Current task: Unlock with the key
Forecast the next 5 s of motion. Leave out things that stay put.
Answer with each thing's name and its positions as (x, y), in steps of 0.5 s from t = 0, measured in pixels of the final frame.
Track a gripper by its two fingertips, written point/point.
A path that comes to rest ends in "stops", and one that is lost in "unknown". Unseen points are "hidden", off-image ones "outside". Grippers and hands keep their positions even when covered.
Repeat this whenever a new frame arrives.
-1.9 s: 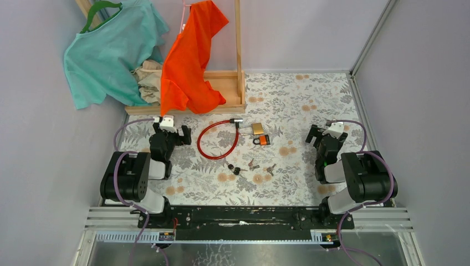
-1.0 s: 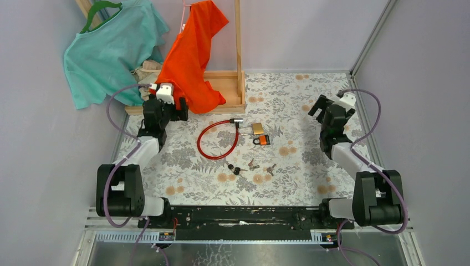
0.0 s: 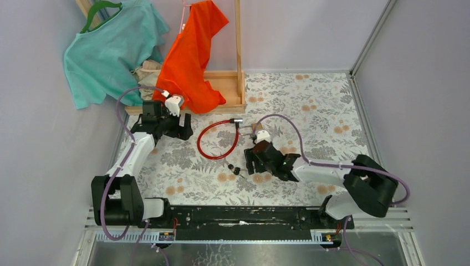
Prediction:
robot's left gripper: (175, 126)/(192, 131) (177, 128)/(194, 135) (178, 128)/(194, 135) (185, 129)/(200, 137) (205, 137)/(215, 149) (220, 148)/(221, 158) (222, 157)/(221, 164) (219, 155)/(218, 167) (195, 141)/(202, 150) (190, 136)/(198, 146) (190, 135)/(198, 146)
robot's right gripper: (248, 165)/(262, 160) (246, 162)/(256, 159) (249, 161)/(253, 160) (250, 161)/(250, 161) (241, 162)/(241, 162) (227, 166)/(227, 166) (224, 164)/(224, 164) (227, 164)/(227, 164) (229, 176)/(237, 166) (220, 184)/(229, 174) (215, 180)/(222, 172)

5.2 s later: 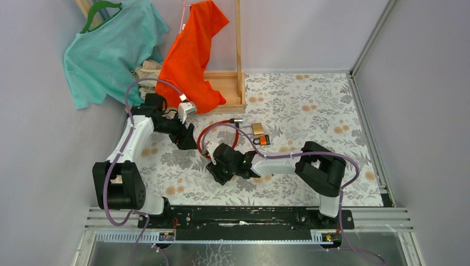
small silver keys on a ring: hidden hidden hidden hidden hidden (215, 168) (215, 164) (216, 158) (220, 153) (223, 147) (224, 144)
robot's left gripper: (190, 135)/(197, 146) (190, 135)/(198, 146) (190, 136)/(198, 147) (198, 144)/(202, 156) (212, 155)/(210, 171) (215, 159)/(213, 170) (214, 165)/(214, 165) (211, 152)/(211, 152) (220, 152)/(220, 152) (224, 145)/(224, 145) (225, 141)/(225, 141)
robot's right gripper: (216, 180)/(222, 173) (220, 181)/(226, 173) (222, 175)/(222, 175) (226, 169)/(226, 169) (223, 167)/(223, 167) (219, 167)/(219, 167) (218, 164)/(218, 164) (226, 140)/(231, 136) (222, 134)/(221, 136) (225, 139)/(223, 140) (227, 142)/(226, 143)

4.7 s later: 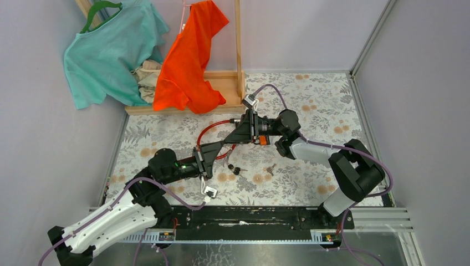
small silver keys on a ring: (224, 144) (225, 145) (227, 142) (258, 133) (285, 126) (293, 125) (293, 125) (294, 124) (293, 122) stops
brass padlock: hidden hidden hidden hidden (255, 129) (255, 129) (255, 129) hidden hidden hidden (217, 144)
robot's left gripper: (226, 145)/(226, 145) (225, 140)/(225, 140) (226, 137)/(223, 141) (226, 115)/(223, 136) (241, 125)/(236, 141) (243, 130)/(239, 140) (242, 132)/(240, 137) (241, 132)/(241, 132) (234, 127)/(234, 127) (221, 133)/(221, 133) (212, 141)/(212, 141)
robot's right gripper: (225, 139)/(223, 141) (227, 143)/(227, 143) (228, 143)/(228, 143) (268, 122)/(268, 122) (290, 128)/(290, 128) (295, 127)/(295, 127) (295, 127)/(295, 127) (296, 124)/(296, 124) stops

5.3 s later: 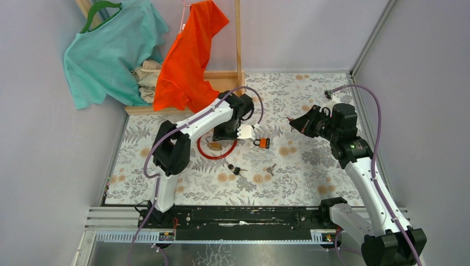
small silver keys on a ring: (289, 120) (289, 120) (290, 121) (293, 123) (294, 122) (294, 122) (295, 121) (293, 119) (287, 114) (270, 125) (261, 136)
brass padlock: (214, 146) (212, 145) hidden hidden hidden hidden hidden hidden (229, 132) (235, 131) (236, 137)
robot's left gripper: (213, 139)/(213, 139) (213, 137)/(213, 139) (220, 134)/(217, 149) (217, 135)/(213, 149) (216, 135)/(211, 148) (212, 136)/(208, 148) (209, 143)/(209, 145) (215, 140)/(214, 142) (226, 130)/(227, 132) (238, 130)/(239, 132) (238, 135)/(237, 138)
robot's right gripper: (291, 122)/(291, 122) (291, 122)/(291, 122) (291, 123)/(291, 123) (296, 125)/(296, 125) (296, 124)/(296, 124) (297, 123)/(297, 123) (297, 123)/(297, 123) (297, 119)/(297, 119) (291, 115)/(291, 115) (270, 127)/(270, 127) (264, 137)/(264, 137)

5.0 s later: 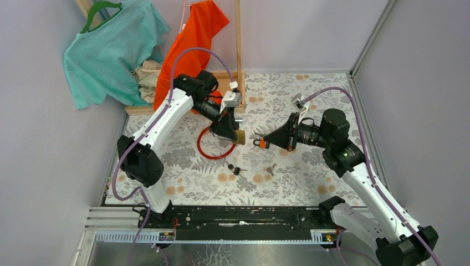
small silver keys on a ring: (261, 136) (256, 143) stops
robot's left gripper: (238, 135)/(237, 138) (240, 136)/(239, 139) (242, 141)/(240, 143) stops
robot's right gripper: (264, 138)/(264, 138) (261, 146)/(261, 146) stops

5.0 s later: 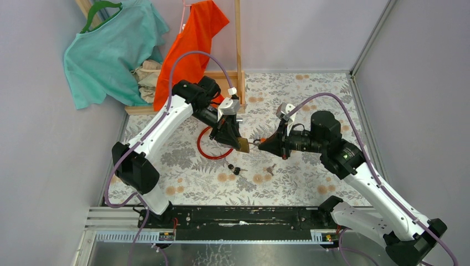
robot's right gripper: (259, 146)/(259, 146) (258, 146)/(258, 146) (256, 146)/(256, 146) (254, 146)/(254, 146) (262, 152)/(262, 152) (260, 152)/(260, 152) (260, 152)/(260, 152) (258, 153)/(258, 153) (257, 153)/(257, 153) (255, 153)/(255, 153) (253, 155)/(253, 155)

